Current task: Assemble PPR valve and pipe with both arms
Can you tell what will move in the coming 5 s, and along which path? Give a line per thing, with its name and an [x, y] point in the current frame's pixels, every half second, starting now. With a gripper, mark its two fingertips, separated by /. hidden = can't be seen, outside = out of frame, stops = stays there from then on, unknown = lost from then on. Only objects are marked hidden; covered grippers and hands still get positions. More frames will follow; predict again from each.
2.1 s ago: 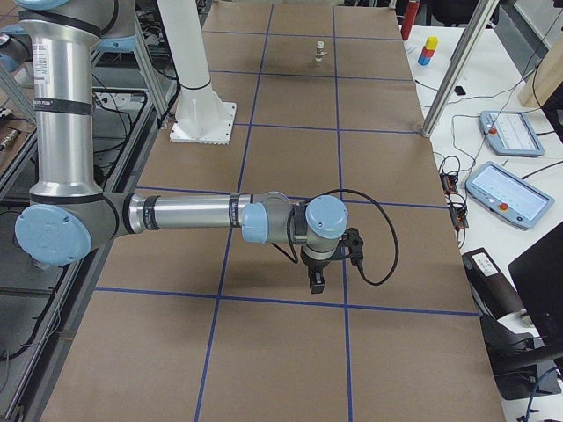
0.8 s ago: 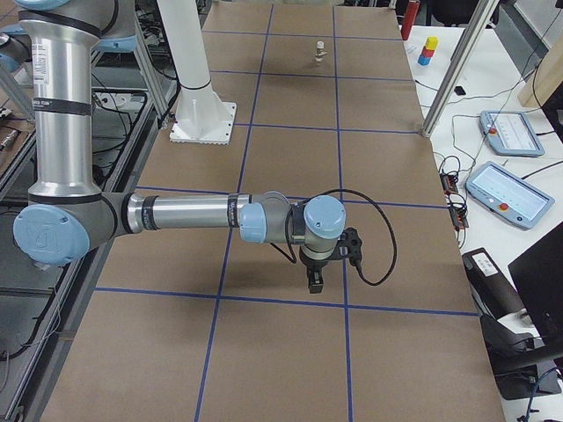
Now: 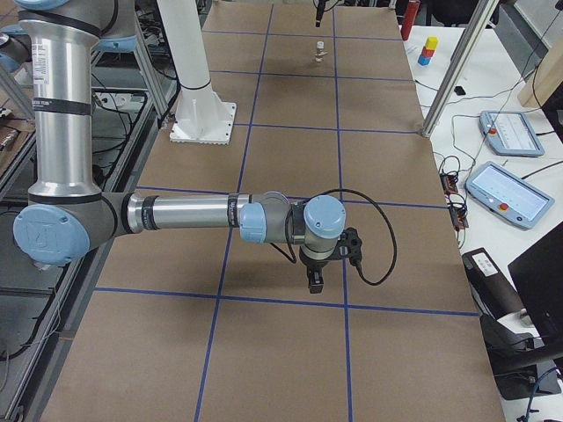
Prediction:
white PPR valve: [320, 51] [320, 51] [320, 51] [320, 51] [320, 51] [320, 50] [321, 53] [322, 67] [324, 83] [323, 102] [322, 115]
robot's left gripper: [317, 21]/[314, 28] [315, 35]/[313, 44] [314, 41]/[312, 50] [316, 43]/[314, 53] [317, 45]/[315, 53] [316, 47]/[314, 53] [316, 46]/[315, 51] [322, 51]/[322, 57] [320, 80]/[320, 86] [320, 103]/[319, 110] [318, 111]/[317, 118]

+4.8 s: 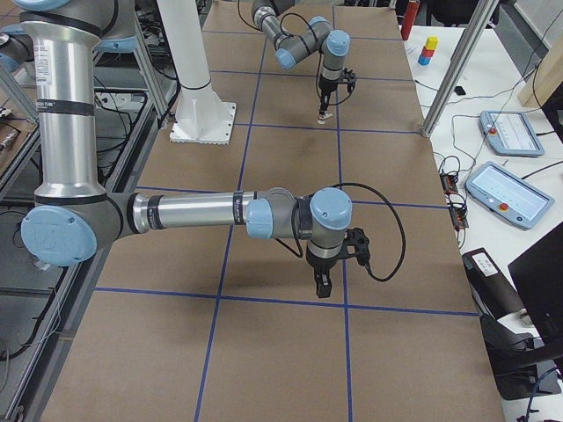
robot's left gripper: [319, 108]/[318, 116] [316, 114]/[315, 121] [315, 114]/[313, 121] [314, 115]/[313, 122] [316, 111]/[313, 124] [321, 98]/[319, 111] [314, 66]/[310, 76] [309, 52]/[303, 63] stops
robot's right gripper: [315, 262]/[321, 292] [315, 257]/[320, 287] [315, 256]/[320, 286] [315, 256]/[320, 286] [316, 256]/[321, 286] [318, 253]/[323, 283] [325, 234]/[333, 262] [322, 224]/[332, 248] [315, 231]/[326, 254] [313, 232]/[323, 253] [314, 236]/[323, 253]

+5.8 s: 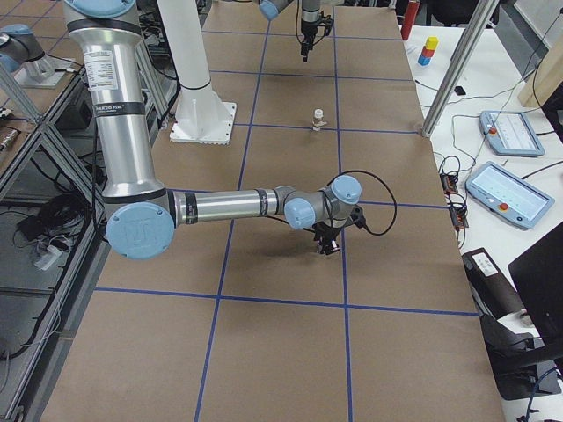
small metal pipe fitting: [322, 246] [332, 230] [342, 215] [352, 199] [345, 164] [339, 128] [334, 108] [330, 104] [327, 100] [324, 103] [323, 104]
robot's left gripper: [307, 52]/[302, 63] [307, 53]/[302, 63] [307, 53]/[302, 63] [311, 47]/[305, 58] [317, 31]/[310, 40] [318, 23]/[313, 31] stops
robot's right gripper: [316, 240]/[323, 253] [317, 242]/[322, 252] [323, 239]/[326, 245] [347, 199]/[350, 205] [349, 142]/[350, 148] [337, 113]/[338, 118] [326, 102]/[326, 107] [322, 98]/[323, 102] [323, 97]/[324, 101] [320, 100]/[321, 104] [319, 101]/[320, 104]

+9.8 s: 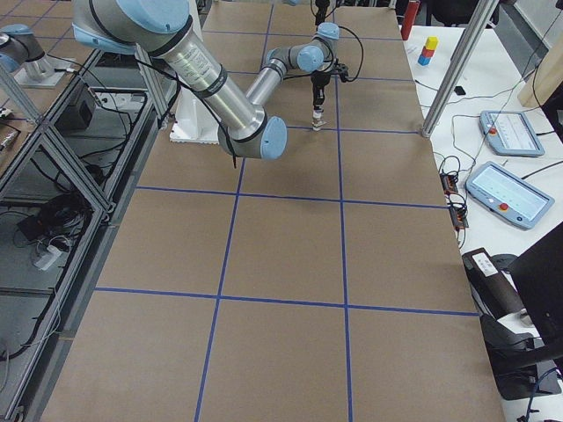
robot's left gripper: [319, 25]/[315, 33] [319, 25]/[315, 33] [320, 25]/[315, 34] [319, 25]/[315, 34] [320, 25]/[315, 34] [320, 25]/[315, 34] [320, 25]/[316, 33] [322, 19]/[318, 26] [321, 12]/[319, 19] [318, 2]/[314, 9] outside/[308, 5]
robot's right gripper: [315, 106]/[316, 110] [315, 107]/[316, 110] [315, 107]/[316, 111] [315, 104]/[317, 113] [315, 105]/[317, 113] [315, 103]/[318, 112] [320, 93]/[322, 107] [339, 104]/[342, 120] [343, 177]/[350, 199] [334, 238]/[339, 267] [321, 264]/[326, 294]

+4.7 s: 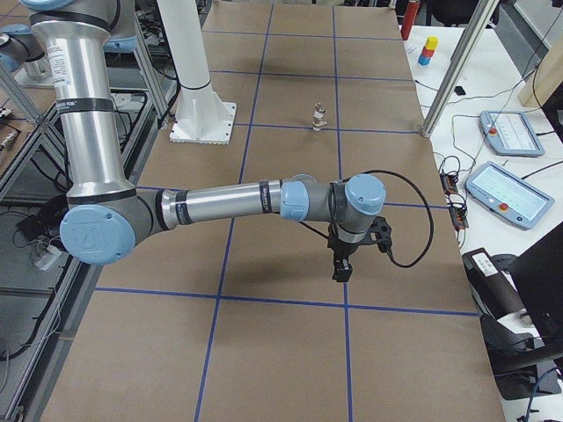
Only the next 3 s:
robot's right gripper: [331, 248]/[336, 277] [318, 268]/[323, 298] [319, 269]/[323, 299] [316, 272]/[318, 304] [315, 262]/[316, 293] stops

